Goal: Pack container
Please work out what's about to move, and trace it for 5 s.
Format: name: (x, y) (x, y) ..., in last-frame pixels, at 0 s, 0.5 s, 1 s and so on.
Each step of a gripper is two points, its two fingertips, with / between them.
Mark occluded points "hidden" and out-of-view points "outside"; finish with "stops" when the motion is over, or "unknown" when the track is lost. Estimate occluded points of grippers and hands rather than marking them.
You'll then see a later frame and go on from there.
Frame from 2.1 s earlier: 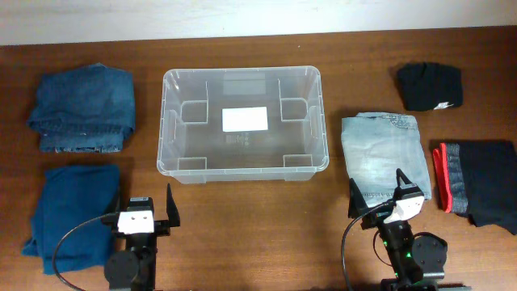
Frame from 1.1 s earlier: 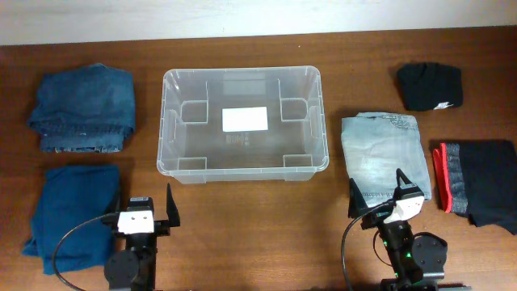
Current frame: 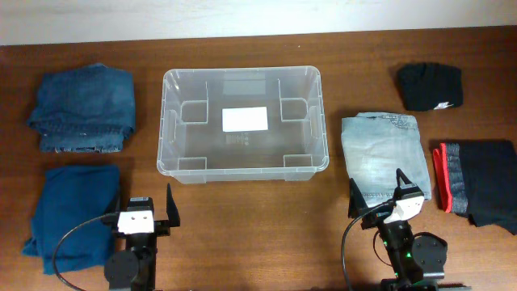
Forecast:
robot's left gripper: (122, 188)/(167, 186) (122, 188)/(167, 186) (122, 188)/(167, 186) (122, 188)/(167, 186) (114, 182)/(162, 178) (68, 176)/(132, 171) (31, 118)/(107, 127) (15, 124)/(78, 109) (39, 118)/(91, 104) (56, 112)/(101, 97) (64, 104)/(107, 99)

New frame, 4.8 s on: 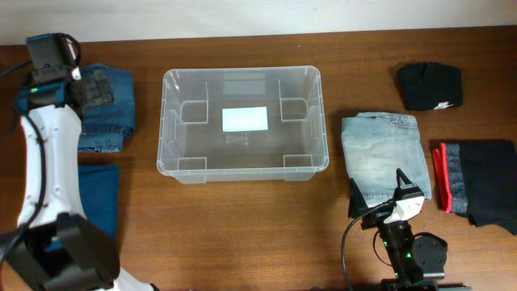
folded dark blue jeans: (84, 109) (84, 109) (84, 109) (84, 109) (84, 109) (84, 109) (84, 109) (81, 108) (79, 108) (77, 107) (74, 105)
robot's left gripper: (55, 102)/(100, 91) (81, 107)/(121, 110) (89, 106)/(126, 113) (91, 93)/(128, 102) (103, 93)/(141, 101) (103, 101)/(140, 110) (98, 104)/(134, 113) (94, 102)/(128, 113) (93, 102)/(127, 114) (104, 107)/(121, 113) (109, 108)/(112, 109)

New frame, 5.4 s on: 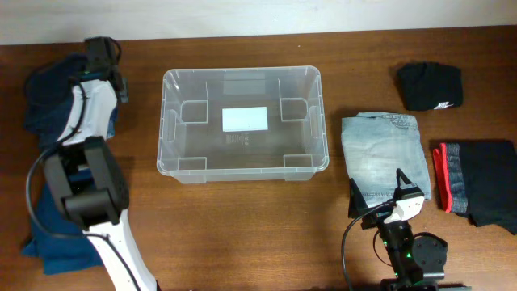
folded dark blue jeans: (71, 103) (78, 82) (85, 61) (166, 83) (208, 94) (200, 61) (229, 84) (225, 103) (218, 116) (226, 120) (241, 124)
robot's left gripper: (101, 93)/(105, 93) (77, 50)/(83, 48) (78, 65)/(84, 63) (157, 84)/(164, 83) (195, 90)/(201, 89) (185, 58)/(192, 57) (214, 84)/(220, 84) (220, 95)/(226, 95) (218, 99)/(224, 98) (226, 98)/(232, 97) (248, 105)/(253, 105)

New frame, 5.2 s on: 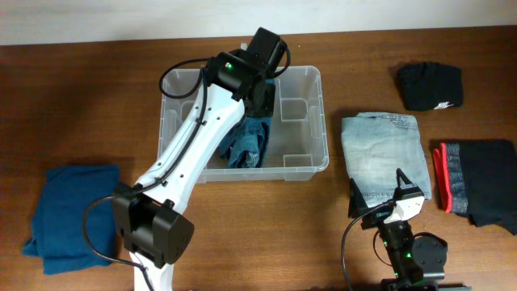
folded dark blue jeans: (246, 125) (257, 126) (268, 127) (272, 129) (266, 130) (264, 131) (264, 131) (261, 131) (259, 130) stops
robot's left gripper: (244, 104)/(255, 105) (255, 106)/(275, 109) (265, 99)/(304, 105) (295, 111)/(295, 111) (298, 125)/(298, 125) (285, 131)/(285, 131) (298, 94)/(298, 94) (303, 102)/(303, 102) (300, 113)/(300, 113) (286, 102)/(312, 107) (290, 123)/(290, 123)

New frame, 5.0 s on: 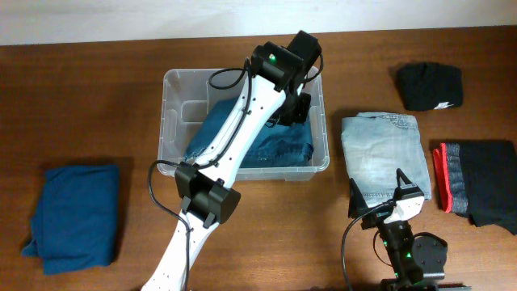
robot's left gripper: (290, 123)/(290, 123) (289, 143)/(289, 143) (294, 146)/(294, 146) (260, 95)/(287, 96) (194, 54)/(238, 54) (93, 89)/(147, 79) (88, 170)/(140, 159) (82, 209)/(133, 194) (78, 211)/(127, 199) (82, 216)/(126, 208) (87, 218)/(129, 209)

